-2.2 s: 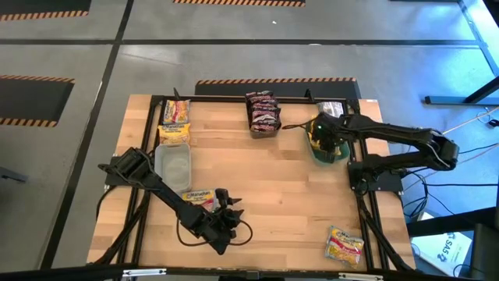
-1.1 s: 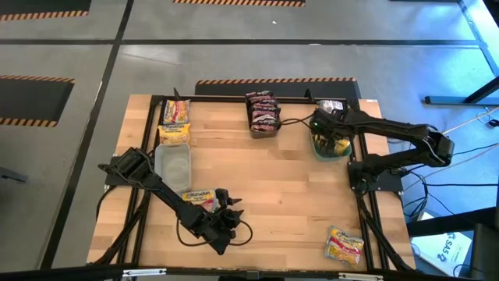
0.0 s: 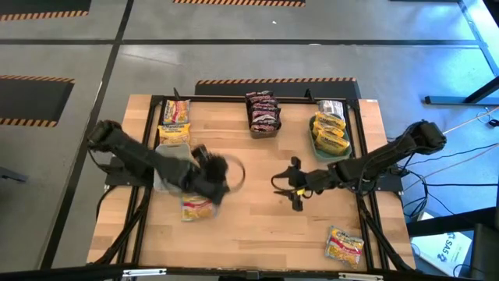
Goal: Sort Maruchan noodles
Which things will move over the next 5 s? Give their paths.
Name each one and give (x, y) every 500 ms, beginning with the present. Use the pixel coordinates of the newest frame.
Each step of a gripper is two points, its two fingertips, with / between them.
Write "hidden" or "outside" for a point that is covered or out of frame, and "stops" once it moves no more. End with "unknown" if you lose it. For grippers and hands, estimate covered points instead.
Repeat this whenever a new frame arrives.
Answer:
yellow noodle packet: (174, 134) (174, 134) (174, 134) (174, 134) (182, 134) (208, 142) (211, 143) (214, 144) (226, 154) (238, 165) (248, 175)
robot's left gripper: (222, 159)/(228, 169) (201, 119)/(207, 124) (184, 121)/(187, 123) (178, 131)/(180, 132) (190, 132)/(193, 133) (216, 140)/(218, 141) (223, 148)/(225, 150) (206, 135)/(208, 137) (212, 141)/(214, 143) (224, 161)/(226, 163) (245, 179)/(246, 181)

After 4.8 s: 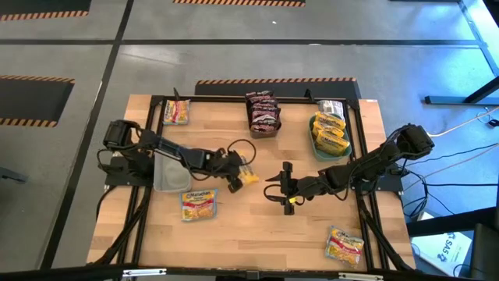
yellow noodle packet: (246, 172) (251, 180) (257, 189) (255, 189) (251, 188) (249, 186) (248, 186) (248, 185) (249, 182) (262, 172) (285, 161)
robot's left gripper: (236, 172)/(237, 174) (254, 189)/(254, 192) (250, 191)/(251, 193) (247, 195)/(248, 198) (241, 193)/(241, 196) stops
robot's right gripper: (266, 196)/(266, 183) (266, 196)/(266, 183) (267, 188)/(272, 175) (262, 191)/(269, 180) (259, 193)/(265, 183) (253, 187)/(260, 179) (247, 189)/(254, 181) (248, 187)/(251, 182) (249, 186)/(251, 181) (259, 175)/(261, 171) (291, 161)/(293, 156)

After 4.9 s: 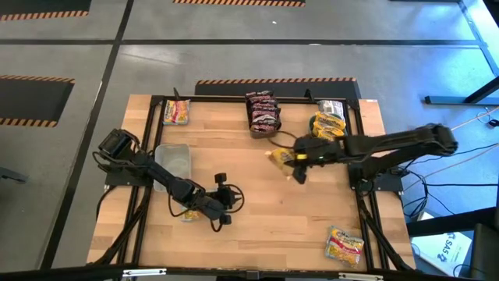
yellow noodle packet: (282, 162) (298, 157) (315, 152) (323, 151) (325, 150) (328, 147) (328, 147) stops
robot's right gripper: (282, 163)/(284, 158) (316, 157)/(317, 152) (322, 159)/(323, 154) (326, 155)/(327, 149) (327, 153)/(328, 147) (330, 148)/(332, 142) (329, 147)/(331, 142) (328, 149)/(329, 144) (327, 151)/(328, 141) (332, 149)/(336, 138) (314, 153)/(319, 142)

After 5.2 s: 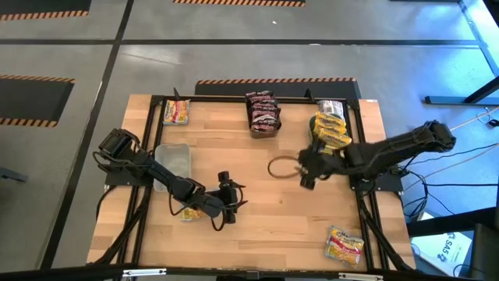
yellow and red noodle packet with blue edges: (199, 205) (199, 205) (199, 205) (200, 204) (201, 203) (204, 201) (216, 198) (227, 195) (236, 192) stops
robot's left gripper: (246, 187)/(248, 200) (247, 198)/(247, 211) (218, 206)/(219, 218) (209, 209)/(210, 222) (211, 208)/(212, 221) (210, 206)/(210, 218) (225, 200)/(224, 212) (249, 193)/(248, 205) (232, 181)/(235, 193) (225, 180)/(228, 192) (228, 177)/(232, 187)
robot's right gripper: (296, 165)/(300, 153) (285, 192)/(285, 179) (280, 197)/(280, 184) (275, 202)/(275, 190) (275, 202)/(275, 190) (275, 202)/(275, 190) (271, 203)/(271, 190) (270, 201)/(270, 188) (269, 203)/(269, 190) (259, 218)/(256, 205) (250, 222)/(246, 209)

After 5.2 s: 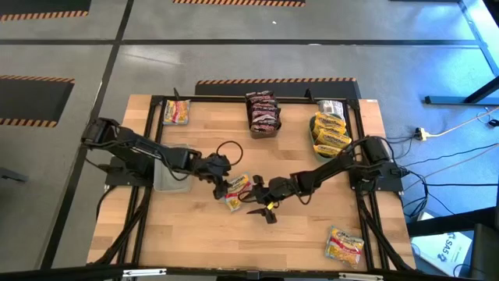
robot's left gripper: (229, 176)/(232, 186) (226, 172)/(229, 182) (225, 173)/(229, 181) (228, 176)/(232, 183) (227, 175)/(232, 182) (230, 181)/(234, 188) (228, 179)/(233, 185) (233, 180)/(237, 186) (238, 182)/(241, 188) (242, 185)/(245, 191) (242, 187)/(244, 192)

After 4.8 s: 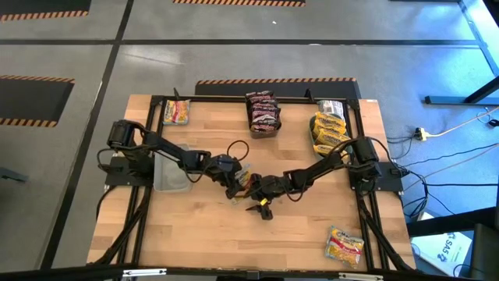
yellow and red noodle packet with blue edges: (241, 183) (233, 182) (212, 169) (184, 150) (178, 148) hidden hidden hidden hidden hidden (186, 144)
clear plastic container: (172, 168) (172, 168) (172, 168) (172, 168) (174, 166) (179, 162) (182, 159) (183, 157) stops
robot's left gripper: (243, 186)/(245, 190) (237, 187)/(238, 192) (216, 173)/(217, 179) (179, 151)/(180, 159) (177, 152)/(177, 159) (184, 148)/(185, 154) (188, 145)/(188, 154) (186, 135)/(187, 146) (191, 129)/(193, 141) (210, 145)/(214, 157) (234, 181)/(234, 194)
robot's right gripper: (245, 208)/(243, 196) (260, 213)/(258, 200) (262, 219)/(261, 206) (261, 219)/(259, 206) (261, 219)/(259, 206) (261, 219)/(259, 206) (261, 221)/(259, 208) (260, 222)/(258, 209) (260, 222)/(258, 209) (264, 221)/(261, 208) (295, 234)/(292, 220)

